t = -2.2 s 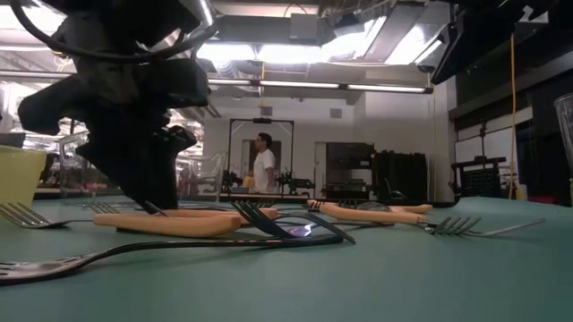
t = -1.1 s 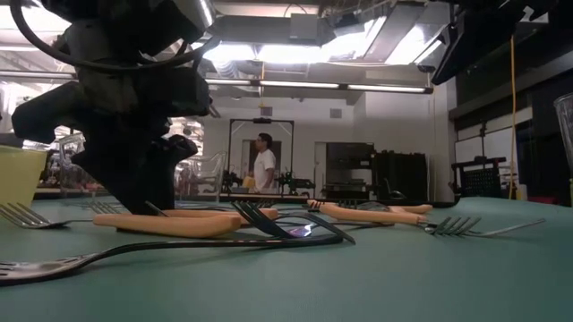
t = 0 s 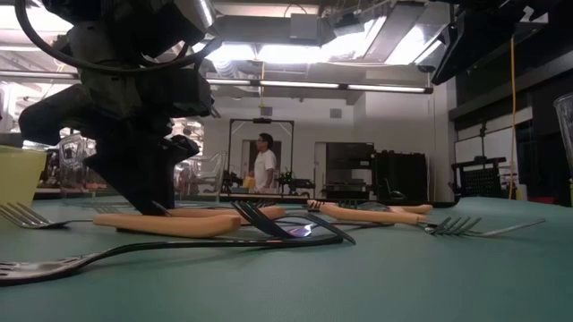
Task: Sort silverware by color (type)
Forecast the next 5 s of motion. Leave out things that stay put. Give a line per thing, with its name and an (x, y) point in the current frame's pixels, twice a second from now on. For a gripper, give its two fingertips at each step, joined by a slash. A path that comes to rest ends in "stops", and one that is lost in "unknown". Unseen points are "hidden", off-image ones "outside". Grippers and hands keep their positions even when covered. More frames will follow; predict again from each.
wooden-handled fork: (190, 212) (186, 191) (223, 115) (207, 100) (175, 129) (154, 154) (144, 174) (141, 187) (141, 187) (140, 199) (140, 199)
robot's left gripper: (159, 231)/(152, 232) (171, 196)/(169, 196) (216, 122)/(215, 121) (204, 106)/(204, 105) (166, 133)/(167, 133) (144, 155)/(145, 155) (137, 176)/(138, 176) (134, 189)/(135, 190) (134, 189)/(135, 190) (133, 189)/(135, 190) (143, 180)/(146, 181)

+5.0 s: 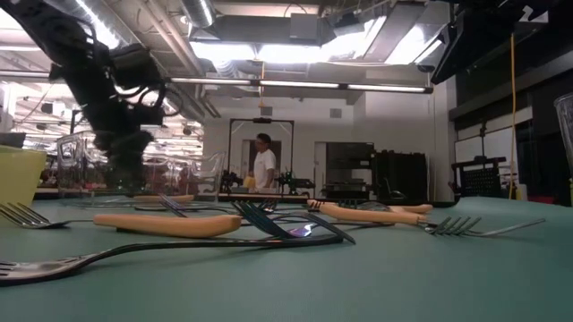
robot's left gripper: (143, 180)/(146, 181) (186, 127)/(189, 127) (214, 90)/(214, 87) (206, 68)/(203, 62) (175, 123)/(166, 119) (112, 191)/(97, 189) (103, 224)/(86, 226) (105, 213)/(89, 214) (112, 211)/(98, 212) (105, 217)/(90, 219) (98, 227)/(83, 230)

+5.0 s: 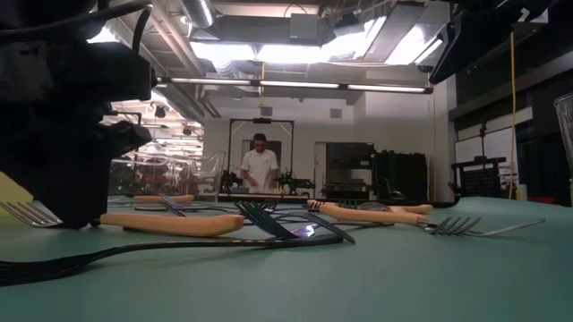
wooden-handled fork: (124, 221) (126, 220) (135, 209) (195, 153) (239, 113) (214, 101) (189, 89) (160, 103) (150, 127) (157, 140) (151, 159)
robot's left gripper: (98, 227)/(83, 230) (96, 228)/(92, 229) (103, 220)/(100, 221) (169, 153)/(166, 152) (245, 124)/(245, 123) (229, 116)/(229, 115) (178, 92)/(178, 92) (155, 97)/(155, 97) (145, 138)/(146, 139) (151, 143)/(151, 143) (144, 161)/(144, 161)
robot's right gripper: (436, 80)/(433, 82) (436, 80)/(433, 82) (436, 80)/(433, 82) (436, 80)/(433, 82) (436, 80)/(433, 82) (436, 80)/(433, 82) (435, 80)/(432, 82) (435, 79)/(431, 81) (435, 79)/(431, 81) (431, 95)/(427, 96) (431, 103)/(427, 103)

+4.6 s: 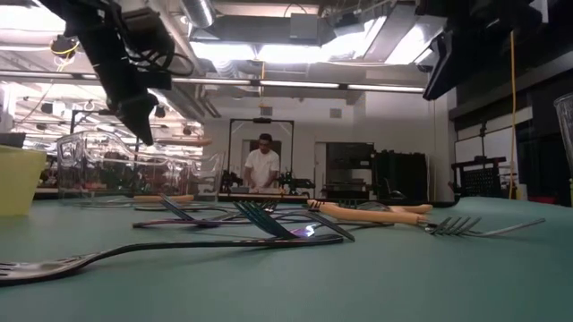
wooden-handled fork: (158, 142) (149, 163) (141, 184) (138, 193) (136, 194) stops
robot's left gripper: (150, 144)/(150, 144) (141, 166)/(142, 166) (129, 183)/(130, 183) (121, 195)/(122, 195) (121, 196)/(122, 197) (120, 196)/(123, 197) (121, 194)/(124, 196) (129, 182)/(133, 182) (138, 163)/(142, 163) (146, 143)/(151, 142) (177, 109)/(182, 105)

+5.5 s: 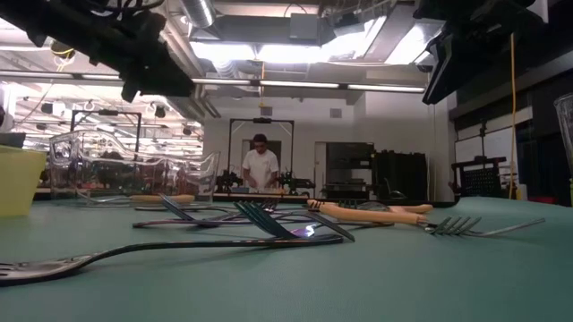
iridescent metal fork: (229, 213) (229, 213) (229, 213) (229, 213) (229, 213) (229, 213) (229, 213) (240, 212) (245, 210) (265, 181) (301, 119)
robot's left gripper: (193, 93)/(197, 86) (226, 78)/(230, 71) (268, 78)/(274, 71) (262, 142)/(271, 137) (243, 194)/(252, 192) (239, 212)/(248, 211) (238, 219)/(247, 219) (239, 219)/(242, 220) (241, 216)/(242, 216) (262, 191)/(263, 191) (304, 116)/(305, 115)
robot's right gripper: (430, 102)/(426, 103) (430, 102)/(426, 103) (430, 102)/(426, 103) (430, 102)/(426, 103) (425, 99)/(421, 99) (423, 97)/(419, 98) (423, 97)/(419, 98) (423, 97)/(419, 98) (423, 97)/(419, 98) (423, 97)/(419, 98) (414, 91)/(411, 92)

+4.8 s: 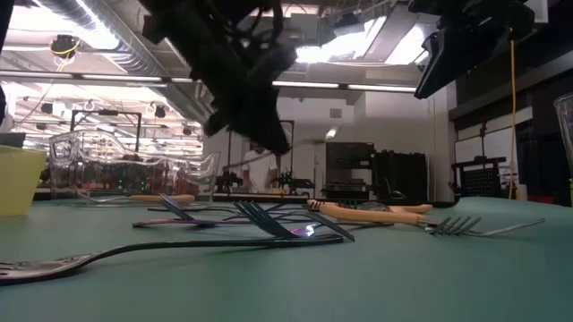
iridescent metal fork: (282, 149) (329, 73) (337, 38) (341, 7) (339, 5) (338, 3) (338, 3) (338, 3) (338, 3) hidden hidden
robot's left gripper: (287, 149)/(288, 148) (333, 70)/(334, 69) (347, 25)/(347, 24) outside outside outside outside outside outside outside (353, 1)/outside
robot's right gripper: (421, 96)/(418, 97) (399, 78)/(397, 81) (368, 48)/(368, 52) (368, 17)/(368, 22) outside outside outside outside outside outside outside

